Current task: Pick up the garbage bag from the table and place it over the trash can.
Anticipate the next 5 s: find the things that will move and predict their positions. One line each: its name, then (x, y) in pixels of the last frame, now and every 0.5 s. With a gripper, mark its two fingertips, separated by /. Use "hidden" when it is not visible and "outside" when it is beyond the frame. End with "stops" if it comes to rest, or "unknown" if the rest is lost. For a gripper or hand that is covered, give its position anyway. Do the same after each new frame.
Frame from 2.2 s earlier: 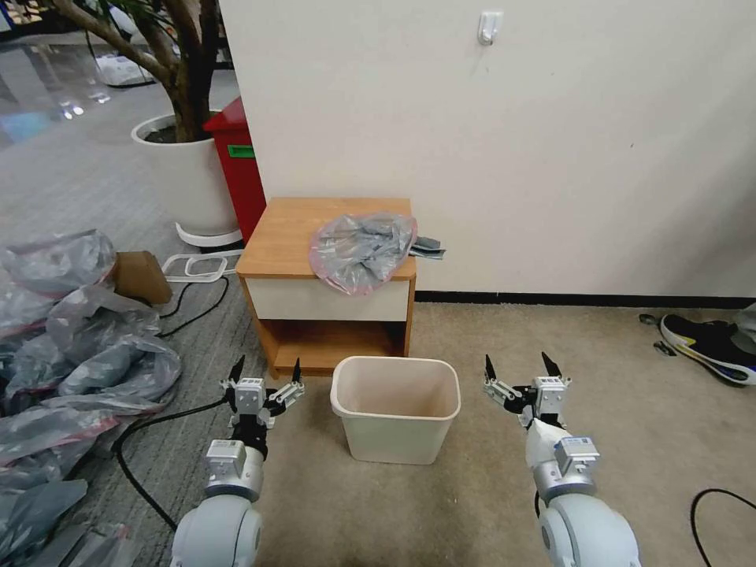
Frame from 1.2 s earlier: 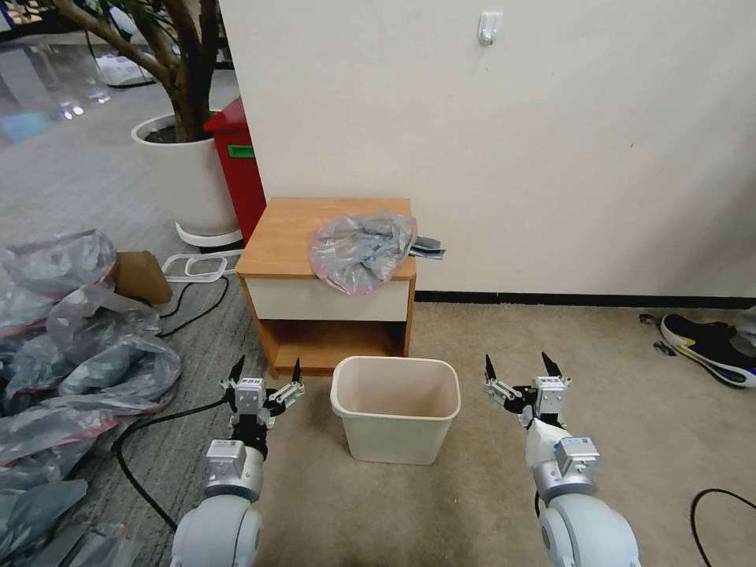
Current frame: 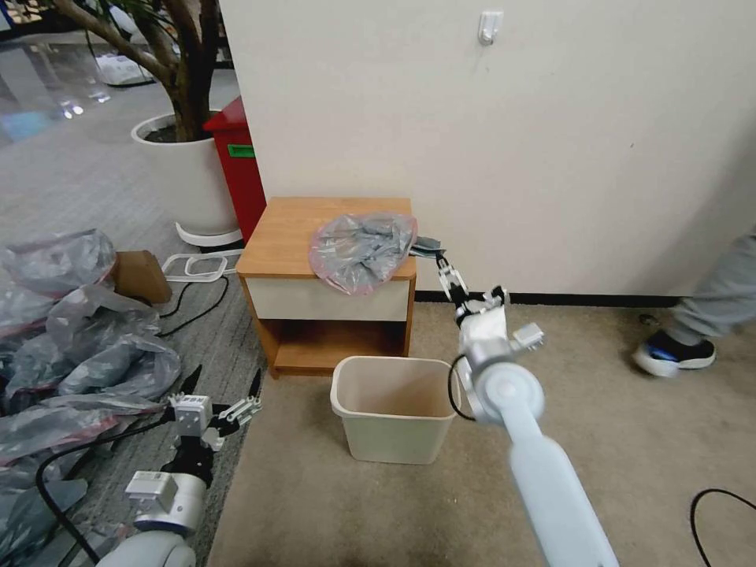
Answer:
gray plastic garbage bag: (366, 250) (366, 250) (366, 250) (363, 249) (355, 265) (336, 324) (332, 379) (340, 391) (347, 385) (351, 382) (354, 383)
robot's left gripper: (203, 369)/(260, 371) (194, 379)/(253, 380) (192, 383)/(252, 383) (194, 386)/(253, 386) (199, 386)/(257, 386) (210, 385)/(267, 385) (211, 381)/(269, 382) (212, 378)/(269, 379) (238, 349)/(294, 366) (265, 310)/(321, 328) (296, 350)/(338, 346)
robot's right gripper: (452, 285)/(438, 255) (426, 261)/(415, 231) (427, 249)/(420, 229) (425, 238)/(424, 234) (424, 237)/(424, 237) (401, 303)/(401, 303) (401, 365)/(401, 365) (413, 367)/(411, 366) (440, 368)/(415, 358) (491, 357)/(448, 338) (504, 368)/(460, 345)

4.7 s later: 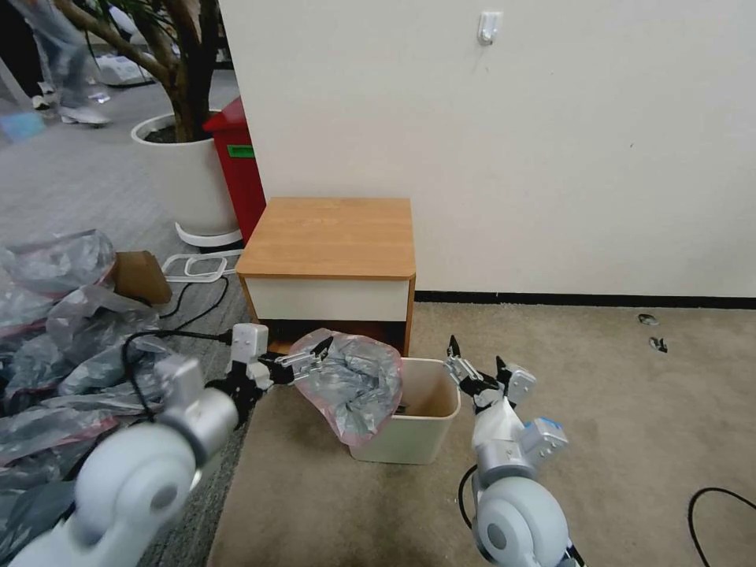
gray plastic garbage bag: (351, 383) (357, 384) (361, 383) (366, 383) (365, 382) (358, 382) (347, 380) (335, 378) stops
beige trash can: (395, 408) (395, 408) (395, 408) (395, 408) (393, 408) (388, 410) (383, 405) (380, 396) (378, 395) stops
robot's left gripper: (281, 335)/(331, 341) (313, 351)/(353, 346) (310, 363)/(352, 361) (323, 379)/(363, 378) (331, 384)/(355, 384) (340, 385)/(342, 385) (319, 354)/(321, 355) (312, 369)/(314, 369) (308, 367)/(310, 368) stops
robot's right gripper: (498, 359)/(454, 338) (507, 373)/(462, 349) (510, 375)/(466, 349) (516, 374)/(472, 348) (521, 374)/(477, 347) (519, 372)/(475, 346) (451, 356)/(404, 350) (396, 371)/(350, 374) (387, 378)/(350, 381) (372, 377)/(358, 378) (363, 375)/(363, 375)

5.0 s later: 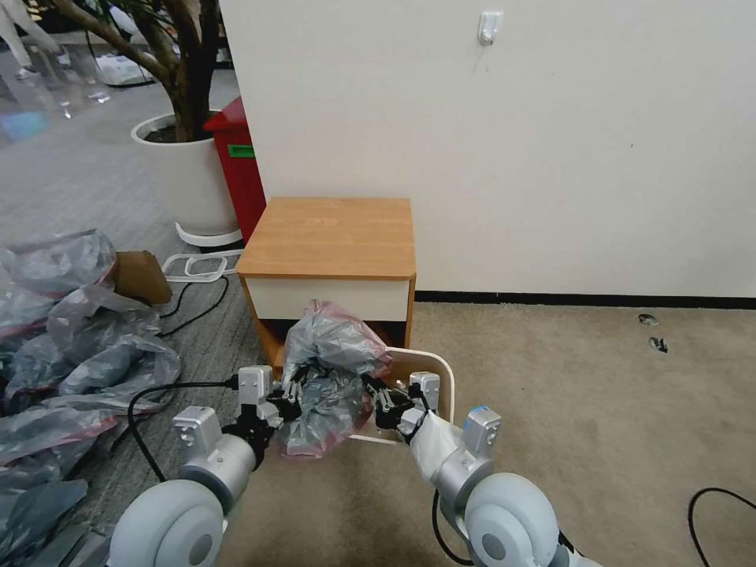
gray plastic garbage bag: (333, 376) (340, 376) (348, 373) (352, 369) (353, 366) (353, 357) (351, 348) (354, 350) (355, 349) (354, 351) (353, 357)
beige trash can: (373, 392) (370, 396) (365, 393) (360, 385) (359, 377) (356, 367) (353, 360) (355, 361) (356, 361) (355, 362) (353, 366)
robot's left gripper: (306, 367)/(308, 367) (301, 370)/(303, 370) (302, 371)/(304, 371) (290, 362)/(292, 362) (291, 355)/(293, 355) (286, 348)/(288, 348) (286, 349)/(288, 349) (291, 353)/(293, 353) (290, 350)/(292, 350) (289, 351)/(291, 351) (284, 353)/(286, 353)
robot's right gripper: (363, 375)/(363, 375) (370, 354)/(370, 354) (423, 322)/(423, 322) (441, 339)/(441, 339) (460, 345)/(460, 345) (479, 349)/(458, 352) (439, 360)/(399, 352) (401, 378)/(357, 374) (406, 374)/(362, 369) (399, 376)/(355, 368) (409, 381)/(362, 373)

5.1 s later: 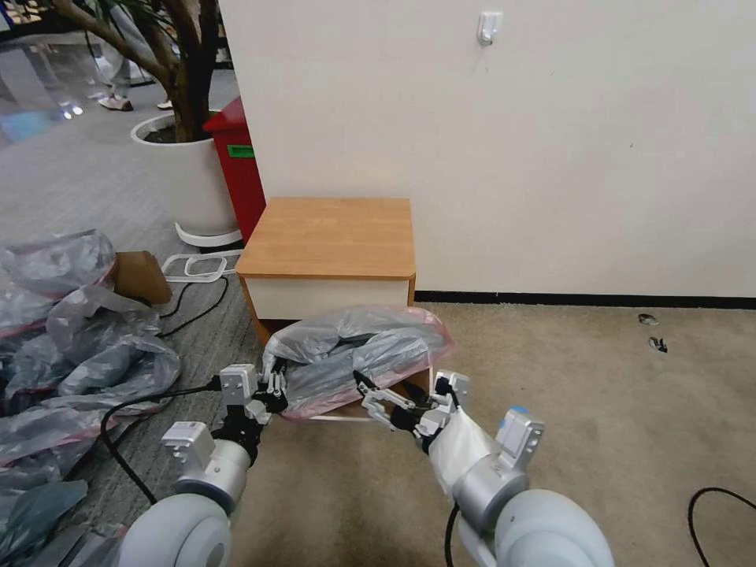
beige trash can: (353, 367) (357, 370) (356, 368) (352, 363) (348, 358) (345, 353) (345, 349) (350, 348) (343, 347) (349, 351) (354, 354)
robot's left gripper: (284, 353)/(286, 353) (288, 355)/(290, 354) (288, 356)/(290, 356) (288, 356)/(290, 356) (284, 355)/(286, 355) (271, 347)/(273, 347) (272, 344)/(273, 343) (282, 348)/(283, 347) (280, 353)/(282, 352) (293, 354)/(295, 353) (292, 352)/(294, 351)
robot's right gripper: (404, 383)/(357, 374) (385, 375)/(340, 363) (378, 360)/(348, 350) (365, 352)/(359, 350) (363, 352)/(362, 352) (362, 378)/(362, 378) (371, 390)/(371, 390) (397, 388)/(387, 389) (466, 341)/(426, 341) (464, 311)/(440, 293) (450, 316)/(430, 302)

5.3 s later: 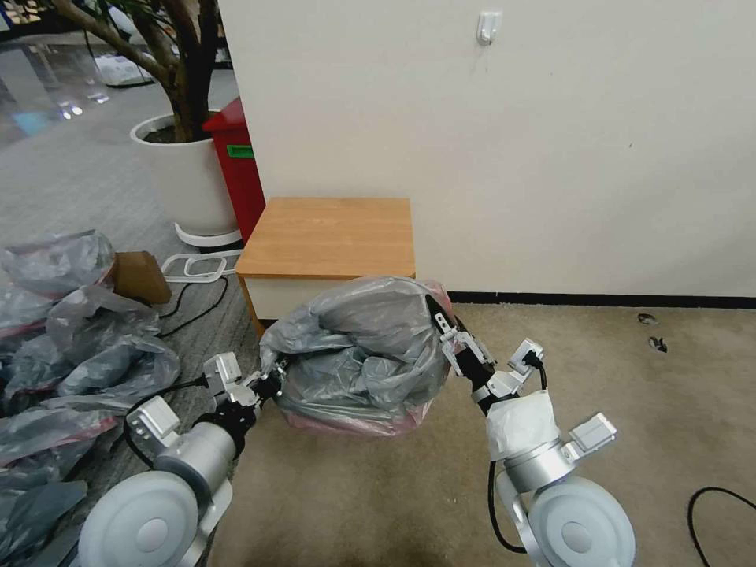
gray plastic garbage bag: (358, 356) (359, 354) (370, 353) (372, 352) (372, 351) (357, 364) (348, 386) (360, 411) (380, 429) (398, 437) (410, 438)
beige trash can: (357, 356) (358, 355) (367, 354) (371, 353) (372, 351) (357, 365) (348, 387) (360, 412) (380, 430) (398, 439) (409, 442)
robot's left gripper: (292, 352)/(293, 351) (293, 354)/(294, 353) (303, 358)/(304, 357) (311, 357)/(312, 356) (311, 352)/(313, 351) (291, 351)/(292, 350) (283, 371)/(285, 370) (295, 382)/(297, 382) (321, 394)/(323, 394) (335, 397)/(337, 398) (346, 397)/(349, 398)
robot's right gripper: (444, 310)/(430, 300) (437, 304)/(434, 301) (447, 298)/(447, 297) (458, 306)/(458, 306) (461, 318)/(458, 317) (479, 319)/(454, 314) (446, 286)/(393, 322) (413, 354)/(402, 369) (402, 409)/(402, 409) (388, 423)/(388, 423) (388, 425)/(388, 425)

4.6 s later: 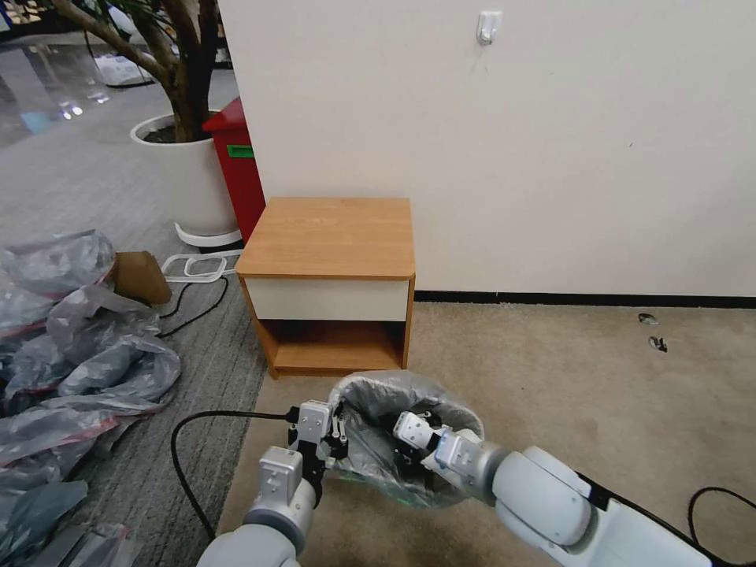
gray plastic garbage bag: (402, 438) (412, 438) (407, 434) (403, 434) (398, 434) (393, 431) (386, 420) (379, 409) (392, 425) (400, 451) (397, 468)
beige trash can: (402, 441) (411, 443) (406, 439) (401, 438) (397, 437) (392, 434) (386, 422) (379, 411) (391, 428) (399, 453) (396, 470)
robot's left gripper: (339, 398)/(342, 398) (346, 397)/(348, 397) (334, 394)/(336, 394) (325, 394)/(327, 394) (330, 394)/(332, 394) (332, 394)/(335, 395) (322, 395)/(324, 395) (313, 392)/(316, 393) (308, 391)/(310, 391) (333, 418)/(335, 418) (330, 445)/(332, 445)
robot's right gripper: (385, 423)/(385, 423) (387, 426)/(387, 426) (387, 421)/(387, 421) (393, 412)/(393, 412) (391, 417)/(391, 417) (385, 416)/(385, 416) (383, 414)/(383, 414) (379, 417)/(379, 417) (398, 351)/(382, 372) (493, 309)/(442, 319) (490, 313)/(437, 320)

